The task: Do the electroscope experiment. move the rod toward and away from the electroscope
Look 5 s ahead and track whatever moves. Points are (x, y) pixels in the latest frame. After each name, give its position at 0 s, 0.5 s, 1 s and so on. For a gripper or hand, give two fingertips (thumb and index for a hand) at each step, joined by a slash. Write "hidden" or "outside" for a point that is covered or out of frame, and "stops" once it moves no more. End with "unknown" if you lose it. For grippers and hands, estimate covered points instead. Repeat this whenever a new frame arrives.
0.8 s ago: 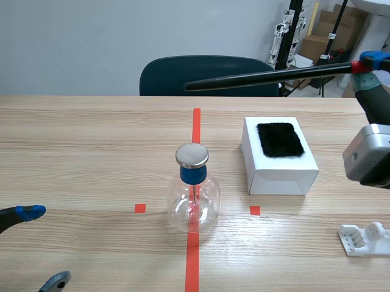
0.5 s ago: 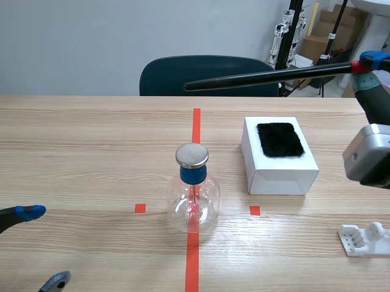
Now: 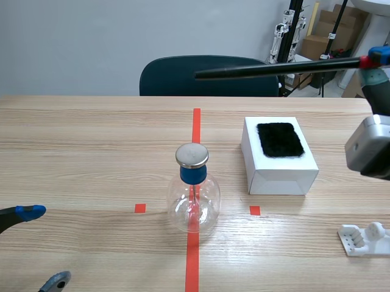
black rod with red band: (294, 68) (293, 77) (293, 87) (292, 96) (290, 77) (288, 58) (290, 40) (291, 30) stops
hand on the left: outside outside outside outside outside (32, 68)/(25, 72) (57, 67)/(50, 69) (75, 58)/(69, 58) (61, 54)/(54, 54) outside outside
hand on the right: outside outside outside (59, 77)/(69, 85) (96, 64)/(103, 69) (130, 53)/(135, 55) (154, 44)/(158, 48) (177, 43)/(181, 47) (183, 52)/(187, 53) (147, 59)/(152, 58) (129, 62)/(134, 64)
robot's right gripper: (369, 63)/(376, 53) (347, 47)/(351, 38) (323, 68)/(325, 60) (323, 86)/(324, 79) (326, 77)/(328, 70) (352, 50)/(357, 40) outside outside stops

